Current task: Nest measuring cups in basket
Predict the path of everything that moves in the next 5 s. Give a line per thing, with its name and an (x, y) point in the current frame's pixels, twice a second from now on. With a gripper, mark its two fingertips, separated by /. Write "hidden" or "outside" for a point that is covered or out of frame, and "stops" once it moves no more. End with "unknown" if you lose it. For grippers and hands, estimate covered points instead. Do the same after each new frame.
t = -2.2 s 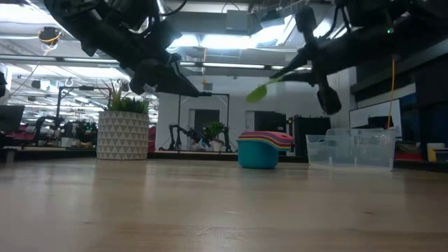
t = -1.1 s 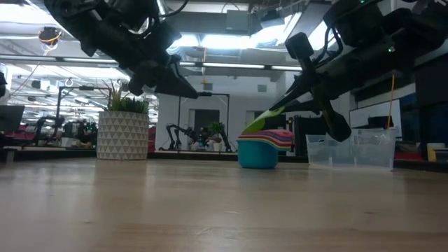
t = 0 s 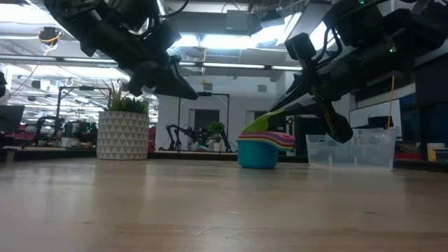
green measuring cup: (261, 123) (261, 124) (262, 126) (262, 126) (262, 126) (264, 129) (266, 133) stops
robot's right gripper: (268, 116)/(270, 121) (268, 116)/(270, 121) (269, 117)/(271, 122) (271, 122)/(274, 127) (270, 120)/(273, 125) (271, 123)/(278, 134) (277, 121)/(284, 132) (284, 97)/(289, 108) (287, 95)/(299, 119) (292, 90)/(304, 116) (317, 95)/(335, 123)

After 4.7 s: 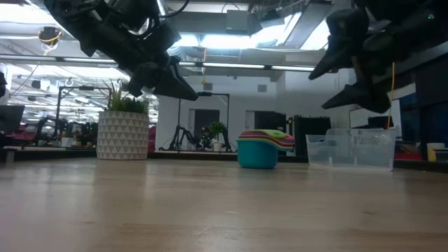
green measuring cup: (266, 134) (266, 134) (266, 134) (266, 134) (266, 134) (266, 134) (266, 134) (266, 134) (268, 129) (269, 128) (268, 97)
pink measuring cup: (265, 137) (265, 137) (265, 137) (265, 137) (265, 137) (265, 137) (265, 137) (265, 137) (268, 136) (271, 133) (269, 103)
red measuring cup: (265, 141) (265, 141) (265, 141) (265, 141) (265, 141) (265, 141) (265, 141) (265, 141) (266, 139) (270, 136) (269, 107)
orange measuring cup: (263, 144) (263, 144) (263, 144) (263, 144) (263, 144) (263, 144) (263, 144) (263, 144) (265, 144) (269, 141) (268, 111)
purple measuring cup: (262, 148) (262, 148) (262, 148) (262, 148) (262, 148) (262, 148) (262, 148) (262, 148) (264, 148) (268, 145) (267, 115)
teal measuring cup: (260, 153) (260, 153) (260, 153) (260, 153) (260, 153) (260, 153) (260, 153) (260, 153) (261, 153) (267, 150) (265, 121)
robot's right gripper: (309, 87)/(322, 114) (315, 105)/(334, 132) (294, 118)/(313, 143) (279, 126)/(298, 151) (267, 129)/(285, 155) (264, 131)/(282, 156) (251, 133)/(266, 161) (250, 133)/(265, 161) (255, 141)/(263, 157) (257, 145)/(261, 152) (255, 114)/(258, 122)

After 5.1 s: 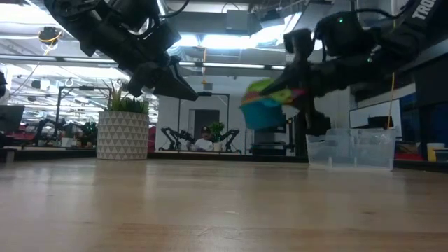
green measuring cup: (268, 90) (300, 79) (327, 75) (337, 95) (344, 103) (341, 112) (339, 118) (339, 121) (339, 125) (339, 128) (339, 130)
pink measuring cup: (269, 96) (300, 85) (327, 81) (337, 101) (345, 109) (342, 118) (340, 125) (340, 128) (340, 132) stops
red measuring cup: (268, 99) (299, 89) (326, 85) (337, 105) (345, 112) (342, 122) (340, 129) (340, 132) (340, 135) stops
orange measuring cup: (267, 104) (299, 92) (326, 88) (337, 109) (345, 116) (342, 125) (340, 132) (340, 135) (340, 139) stops
purple measuring cup: (266, 108) (297, 97) (324, 92) (336, 112) (345, 119) (342, 129) (340, 136) (340, 139) (340, 142) stops
teal measuring cup: (265, 113) (296, 101) (323, 96) (335, 116) (344, 124) (342, 133) (340, 140) (340, 143) (340, 146) stops
robot's right gripper: (257, 102)/(259, 110) (286, 66)/(287, 74) (321, 81)/(323, 88) (331, 102)/(334, 108) (342, 112)/(346, 117) (342, 120)/(345, 125) (336, 129)/(339, 135) (336, 127)/(340, 133) (337, 131)/(341, 138) stops

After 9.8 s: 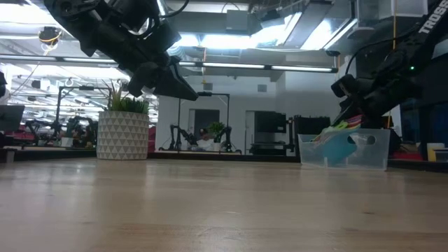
green measuring cup: (333, 132) (331, 132) (327, 128) (323, 123) (321, 124) (319, 126) (318, 127) (317, 127) (310, 131) (294, 139) (296, 138)
pink measuring cup: (335, 133) (336, 134) (332, 130) (328, 127) (326, 127) (324, 129) (323, 130) (322, 130) (318, 131) (310, 137) (308, 140)
red measuring cup: (337, 136) (337, 137) (333, 133) (329, 129) (327, 130) (325, 131) (324, 132) (324, 132) (320, 134) (314, 138) (312, 141)
orange measuring cup: (337, 139) (338, 140) (334, 137) (330, 133) (328, 133) (326, 135) (325, 136) (325, 136) (323, 137) stops
purple measuring cup: (338, 143) (339, 143) (335, 140) (331, 137) (328, 137) (327, 138) stops
teal measuring cup: (339, 148) (340, 148) (336, 145) (331, 141) (329, 141) (327, 143) (326, 143) (326, 144) (326, 144) (323, 144) (327, 144)
clear plastic basket: (345, 149) (346, 149) (342, 149) (339, 148) (337, 148) stops
robot's right gripper: (332, 130)/(338, 139) (332, 132)/(338, 141) (333, 134)/(337, 140) (324, 121)/(326, 127) (324, 126)/(327, 132) (323, 131)/(326, 137) (321, 129)/(323, 135) (321, 129)/(323, 135) (319, 123)/(324, 137) (317, 121)/(323, 137) (317, 120)/(323, 136)

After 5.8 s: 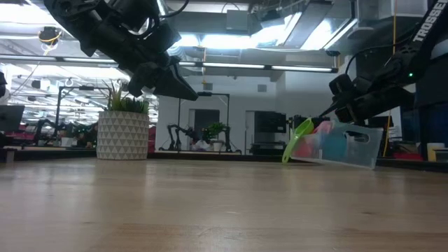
green measuring cup: (299, 136) (298, 132) (296, 129) (297, 125) (300, 122) (299, 124) (299, 124) (299, 124) (298, 131) (300, 144) (306, 143)
pink measuring cup: (304, 146) (305, 144) (307, 143) (309, 142) (310, 143) (309, 144) (309, 144) (309, 144) (309, 147) (309, 153) (313, 154)
red measuring cup: (309, 146) (310, 145) (311, 144) (313, 143) (316, 144) (315, 145) (315, 145) (315, 145) (313, 148) (312, 156) (316, 157)
orange measuring cup: (323, 138) (325, 137) (327, 136) (332, 135) (338, 136) (337, 135) (337, 135) (337, 135) (334, 136) (328, 139) (335, 141)
purple measuring cup: (329, 141) (330, 141) (330, 140) (333, 140) (339, 141) (338, 141) (338, 141) (338, 141) (335, 141) (332, 143) (337, 144)
robot's right gripper: (320, 121)/(326, 136) (320, 122)/(326, 137) (317, 125)/(324, 139) (318, 134)/(327, 148) (320, 139)/(329, 152) (321, 140)/(328, 151) (321, 141)/(328, 151) (321, 141)/(328, 151) (318, 138)/(325, 148) (319, 134)/(326, 143) (325, 140)/(333, 149)

